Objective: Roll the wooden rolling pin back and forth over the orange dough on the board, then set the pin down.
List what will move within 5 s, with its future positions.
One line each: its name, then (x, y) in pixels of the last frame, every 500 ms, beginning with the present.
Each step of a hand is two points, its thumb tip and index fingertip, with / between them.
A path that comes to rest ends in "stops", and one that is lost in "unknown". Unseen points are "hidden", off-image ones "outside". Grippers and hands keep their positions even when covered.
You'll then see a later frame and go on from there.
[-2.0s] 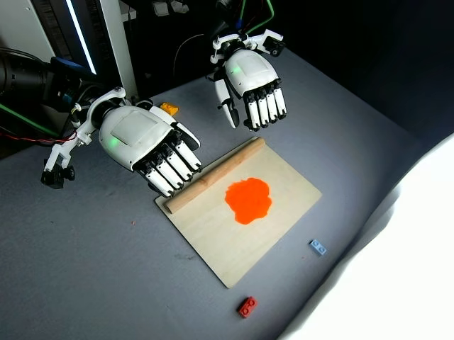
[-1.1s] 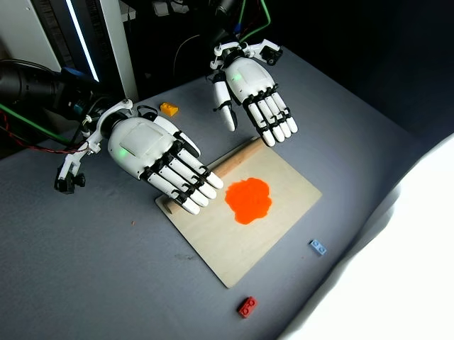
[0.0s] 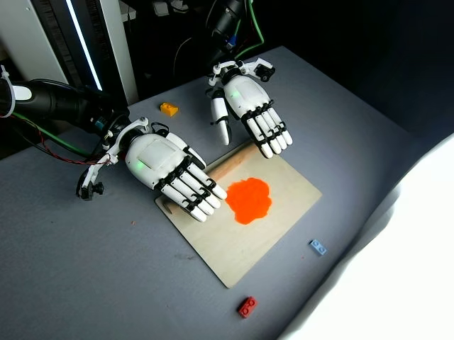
wooden rolling pin: (215, 175) (215, 175) (216, 176) (218, 178) (221, 182) (223, 183) (226, 185) (229, 188) (232, 191) (236, 195) (239, 198)
left robot hand: (205, 168)/(226, 197) (206, 171)/(225, 201) (209, 173)/(226, 206) (212, 174)/(230, 206) (214, 178)/(232, 210) (215, 178)/(233, 211) (217, 182)/(236, 216) (221, 186)/(239, 220) (223, 190)/(242, 225) (227, 194)/(245, 230) (229, 198)/(248, 234)
right robot hand: (227, 144)/(270, 157) (224, 149)/(267, 161) (225, 151)/(268, 163) (226, 154)/(269, 165) (227, 159)/(270, 171) (231, 163)/(274, 176) (235, 165)/(278, 178) (237, 168)/(281, 181) (239, 171)/(283, 184) (242, 174)/(287, 187) (246, 177)/(290, 189)

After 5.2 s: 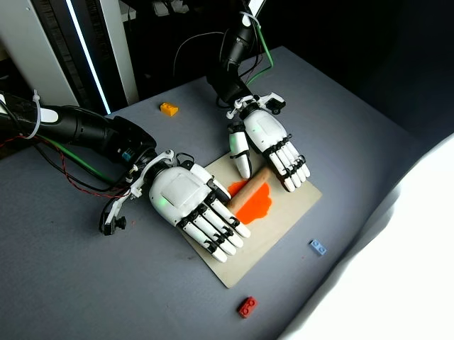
wooden rolling pin: (240, 199) (244, 203) (248, 206) (251, 210) (253, 212) (255, 214) (257, 215) (258, 217) stops
left robot hand: (231, 200)/(249, 235) (235, 202)/(255, 238) (240, 204)/(260, 241) (244, 207)/(266, 244) (247, 209)/(270, 247) (249, 211)/(272, 249) stops
right robot hand: (247, 178)/(292, 191) (249, 181)/(293, 194) (251, 183)/(295, 197) (253, 186)/(297, 200) (256, 189)/(302, 202) (259, 192)/(306, 205) (262, 195)/(309, 208) (265, 200)/(313, 213) (269, 203)/(316, 216) stops

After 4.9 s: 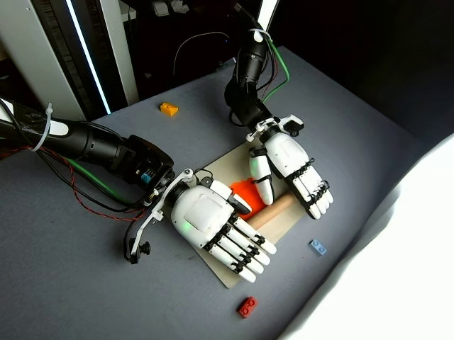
wooden rolling pin: (260, 220) (259, 219) (258, 217) (255, 216) (253, 215) (251, 213) (248, 211) (245, 209) (241, 207) (237, 204) (233, 202)
left robot hand: (250, 212)/(275, 252) (251, 210)/(271, 250) (250, 208)/(270, 247) (248, 205)/(268, 243) (247, 202)/(267, 239) (243, 201)/(263, 237) (238, 200)/(258, 237) (234, 199)/(255, 235) (230, 198)/(249, 234) (226, 195)/(245, 230) (223, 191)/(243, 225)
right robot hand: (269, 204)/(317, 217) (265, 203)/(311, 218) (263, 199)/(305, 217) (260, 193)/(301, 210) (258, 186)/(299, 202) (253, 180)/(294, 197) (251, 175)/(291, 192) (250, 171)/(289, 188) (244, 167)/(283, 185) (241, 163)/(279, 181) (236, 158)/(275, 177)

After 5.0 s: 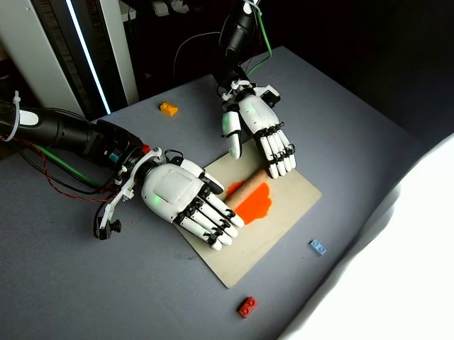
wooden rolling pin: (233, 202) (228, 198) (224, 195) (220, 194) (217, 193) (214, 192) stops
left robot hand: (223, 191)/(243, 225) (221, 186)/(240, 220) (218, 184)/(238, 217) (214, 186)/(234, 219) (210, 185)/(231, 217) (207, 183)/(227, 215) (205, 183)/(225, 215) (205, 183)/(225, 215) (205, 184)/(224, 216) (205, 185)/(224, 218) (208, 180)/(228, 214)
right robot hand: (236, 158)/(275, 177) (231, 155)/(269, 174) (226, 149)/(262, 169) (223, 147)/(260, 166) (222, 145)/(258, 165) (221, 144)/(256, 164) (219, 143)/(255, 164) (219, 144)/(254, 165) (220, 147)/(255, 168) (222, 148)/(258, 171) (225, 148)/(262, 173)

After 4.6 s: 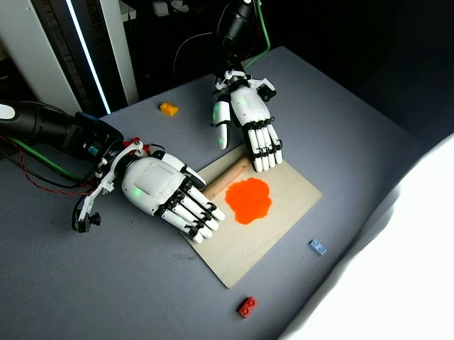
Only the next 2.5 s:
wooden rolling pin: (211, 192) (214, 189) (217, 187) (222, 184) stops
left robot hand: (205, 186)/(223, 218) (209, 178)/(229, 213) (213, 171)/(235, 208) (214, 171)/(237, 213) (217, 163)/(236, 215) (216, 170)/(229, 202)
right robot hand: (223, 149)/(259, 171) (226, 148)/(263, 173) (229, 147)/(267, 175) (234, 142)/(274, 173) (233, 128)/(267, 159) (233, 124)/(261, 142)

